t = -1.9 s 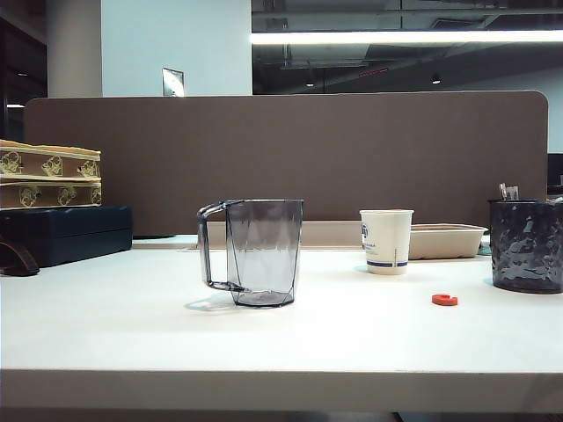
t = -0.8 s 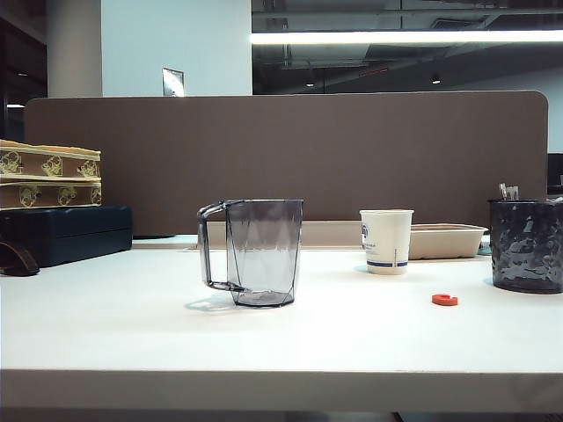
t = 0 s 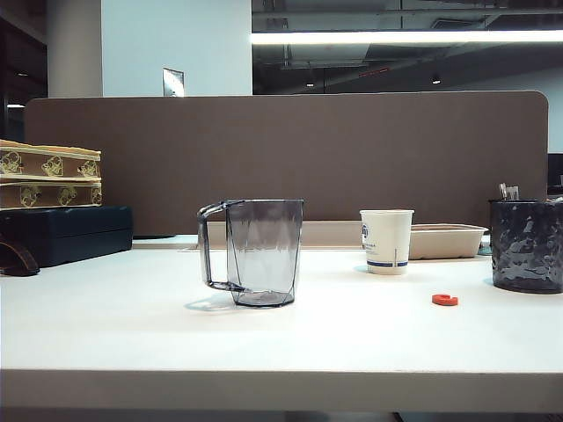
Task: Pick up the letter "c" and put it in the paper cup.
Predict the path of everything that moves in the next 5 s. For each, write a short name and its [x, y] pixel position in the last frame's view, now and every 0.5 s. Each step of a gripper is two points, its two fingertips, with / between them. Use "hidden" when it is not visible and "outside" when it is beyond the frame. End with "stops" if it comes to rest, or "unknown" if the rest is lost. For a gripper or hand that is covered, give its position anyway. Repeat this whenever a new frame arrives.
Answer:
robot's left gripper: outside outside/[4, 96] [19, 147]/[23, 147] [63, 175]/[68, 175] [55, 171]/[61, 171] [53, 171]/[59, 172] [54, 173]/[60, 174] [59, 188]/[65, 189] [64, 190]/[70, 191] stops
robot's right gripper: outside [547, 111]/[560, 113] [510, 198]/[530, 199] [479, 222]/[502, 223] [454, 266]/[481, 265] [450, 269]/[477, 268] [451, 301]/[479, 299] [442, 300]/[469, 299] [438, 299]/[465, 298] [434, 298]/[459, 298] [430, 298]/[456, 298]

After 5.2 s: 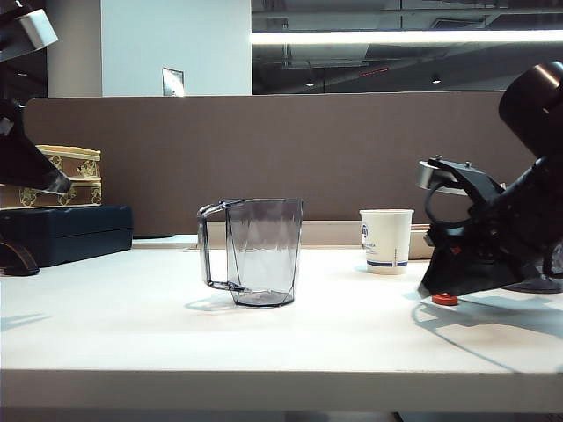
robot's right gripper: [425, 299]/[450, 299] [427, 299]/[443, 299] [428, 299]/[441, 299] [424, 292]/[437, 292] [414, 258]/[434, 259] [434, 266]/[460, 269] [441, 273]/[467, 275] [451, 289]/[480, 288] [448, 295]/[477, 295] [447, 300]/[476, 300] [439, 301]/[468, 301]

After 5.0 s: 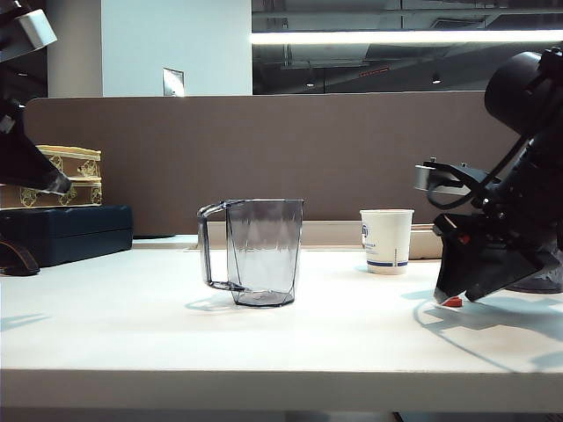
robot's right gripper: [439, 301]/[468, 301] [437, 301]/[466, 300] [440, 301]/[459, 300] [439, 300]/[457, 299] [427, 278]/[444, 279] [435, 292]/[466, 292] [442, 299]/[475, 297] [436, 301]/[469, 299] [441, 302]/[466, 301] [444, 304]/[468, 303] [444, 304]/[470, 304]

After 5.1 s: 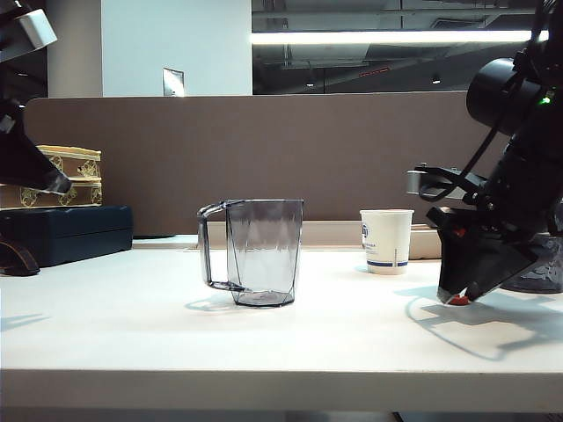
robot's right gripper: [445, 305]/[470, 304] [452, 306]/[469, 306] [450, 305]/[468, 305] [446, 303]/[466, 303] [448, 303]/[462, 303] [448, 303]/[463, 303] [448, 303]/[463, 303] [452, 293]/[467, 294] [432, 261]/[448, 263] [436, 267]/[458, 270] [443, 271]/[466, 271]

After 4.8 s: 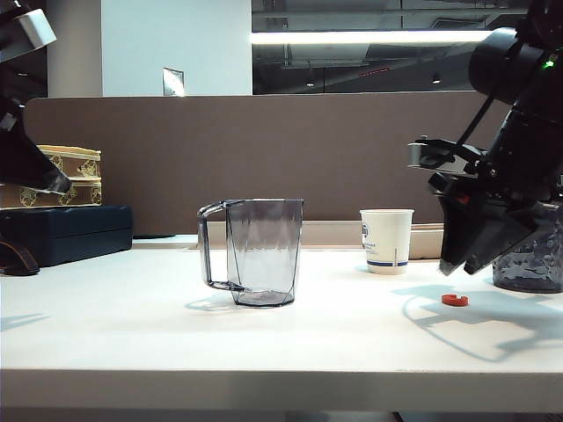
red letter c: [455, 301] [455, 301] [456, 301] [456, 301] [455, 301] [455, 301] [455, 300] [453, 289] [448, 259] [420, 181] [400, 167]
robot's right gripper: [443, 272]/[465, 273] [440, 274]/[463, 273] [440, 303]/[466, 300] [437, 303]/[462, 299] [442, 302]/[457, 300] [443, 302]/[457, 300] [443, 302]/[456, 300] [443, 297]/[455, 295] [438, 266]/[451, 265] [410, 179]/[422, 179] [387, 170]/[397, 170]

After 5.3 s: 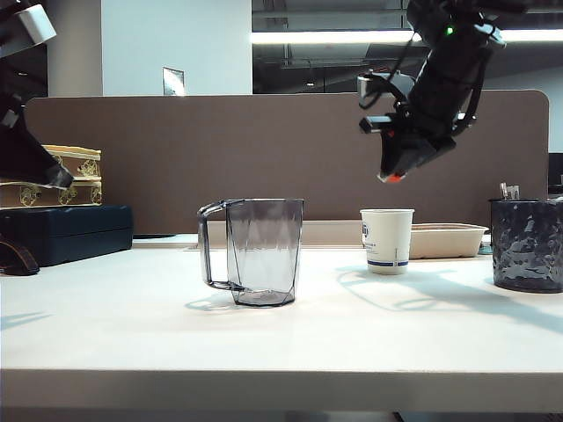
red letter c: [391, 178] [394, 200] hidden [386, 209] hidden hidden hidden hidden hidden hidden hidden
robot's left gripper: [66, 184]/[72, 184] [66, 180]/[72, 181] [66, 180]/[72, 181] [66, 180]/[72, 181] [66, 180]/[72, 181] [69, 168]/[76, 168] [43, 114]/[49, 113] outside outside outside outside
robot's right gripper: [384, 178]/[394, 177] [388, 202]/[399, 201] [380, 213]/[397, 212] [375, 211]/[393, 210] [374, 211]/[392, 210] [386, 167]/[405, 167] [421, 81]/[432, 83] [472, 8]/[479, 10] [548, 29]/[551, 31] outside [543, 10]/[543, 10]

